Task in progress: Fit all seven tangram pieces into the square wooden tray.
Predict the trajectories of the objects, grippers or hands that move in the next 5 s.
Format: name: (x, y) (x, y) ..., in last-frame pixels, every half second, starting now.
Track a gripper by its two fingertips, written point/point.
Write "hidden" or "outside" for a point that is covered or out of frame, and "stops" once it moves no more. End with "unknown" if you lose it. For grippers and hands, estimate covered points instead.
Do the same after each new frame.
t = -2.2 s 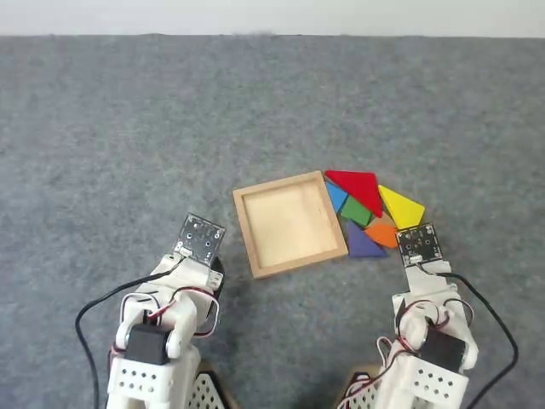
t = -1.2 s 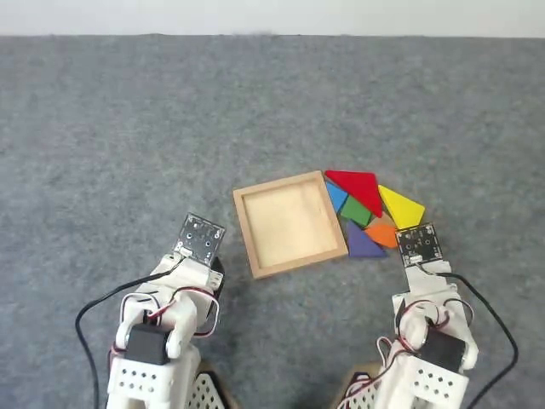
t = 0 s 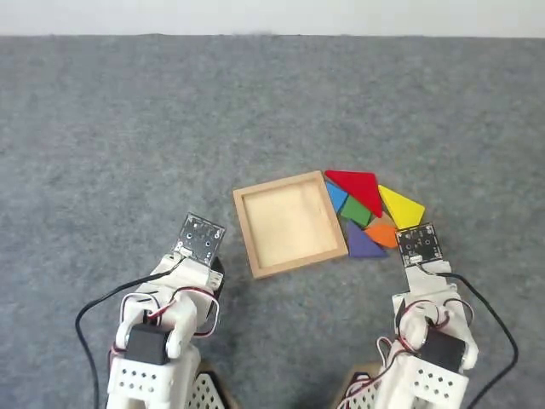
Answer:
large yellow triangle: (404, 209) (404, 209) (404, 209) (404, 209) (404, 209) (404, 209) (404, 209) hidden hidden (425, 210) (440, 207)
small tan triangle: (381, 222) (381, 222) (381, 222) (381, 222) (381, 222) (381, 222) hidden hidden (381, 222) hidden (419, 210)
right gripper: (409, 300)/(416, 299) (409, 300)/(416, 299) (409, 300)/(416, 299) (409, 300)/(416, 299) (403, 299)/(410, 297) (393, 289)/(401, 286) (391, 252)/(398, 249) (387, 205)/(394, 200) (392, 217)/(398, 212) (412, 208)/(419, 204) (427, 208)/(438, 204)

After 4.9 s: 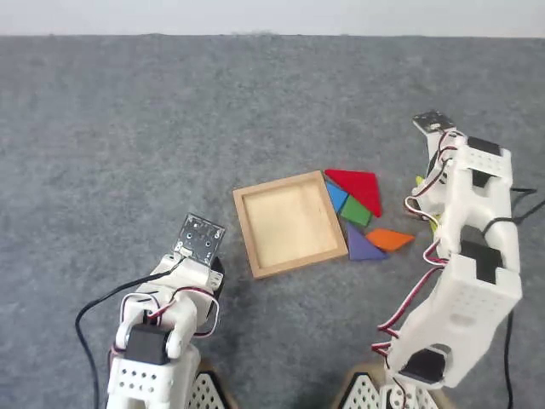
right gripper: (427, 207)/(434, 204) (429, 213)/(451, 202) (433, 227)/(467, 204) (433, 222)/(466, 200) (434, 221)/(465, 199) (434, 218)/(462, 199) (433, 218)/(460, 199) (429, 211)/(454, 193) (409, 186)/(433, 172) (396, 186)/(418, 173) (403, 202)/(425, 189)

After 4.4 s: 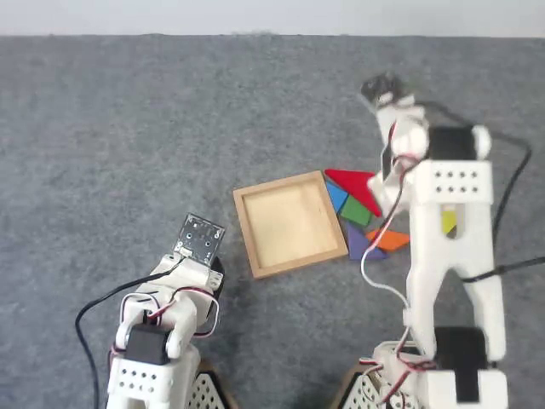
small tan triangle: hidden hidden hidden hidden (418, 205) (419, 203) (417, 197) (399, 202) stops
right gripper: (394, 183)/(416, 170) (402, 199)/(424, 185) (410, 215)/(431, 201) (417, 231)/(439, 217) (437, 215)/(460, 207) (438, 211)/(461, 203) (434, 205)/(458, 198) (427, 212)/(452, 203) (429, 213)/(457, 202) (430, 216)/(464, 202) (433, 216)/(467, 201)

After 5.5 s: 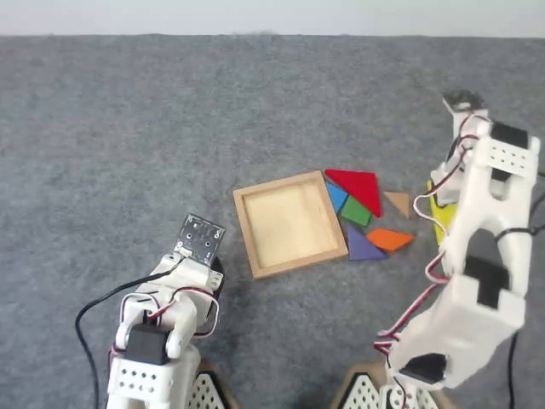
large yellow triangle: (446, 210) (448, 209) (452, 210) (454, 219) (457, 222) (459, 222) (438, 209) (380, 198) (309, 215) (294, 219) (278, 224)
right gripper: (442, 201)/(474, 189) (431, 220)/(465, 204) (438, 216)/(467, 202) (442, 216)/(473, 212) (442, 225)/(478, 225) (445, 225)/(479, 227) (424, 212)/(458, 209) (367, 199)/(402, 191) (296, 223)/(331, 208) (280, 227)/(315, 211) (265, 231)/(299, 215)

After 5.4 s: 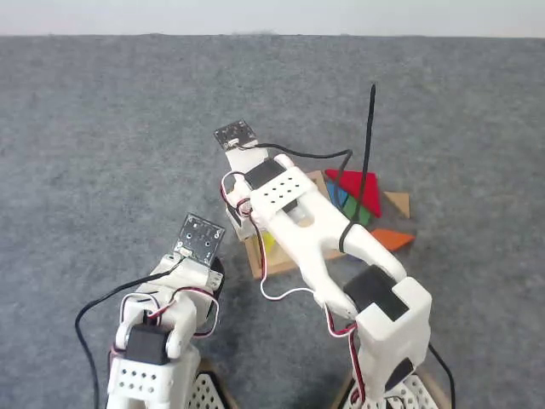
square wooden tray: (290, 224) (290, 224) (290, 224) (281, 229) (276, 232) stops
large yellow triangle: (266, 228) (267, 228) (268, 228) (256, 234) (249, 239) stops
green square: (357, 210) hidden hidden hidden (357, 210) (357, 210) (355, 213) (349, 223) stops
right gripper: (252, 233)/(286, 217) (269, 226)/(294, 215) (285, 219)/(302, 213) (278, 224)/(289, 220) (313, 209)/(321, 206) (367, 195)/(377, 190) (357, 202)/(376, 185) (356, 206)/(379, 176) (359, 206)/(376, 171) (359, 204)/(374, 170) (359, 201)/(373, 170)

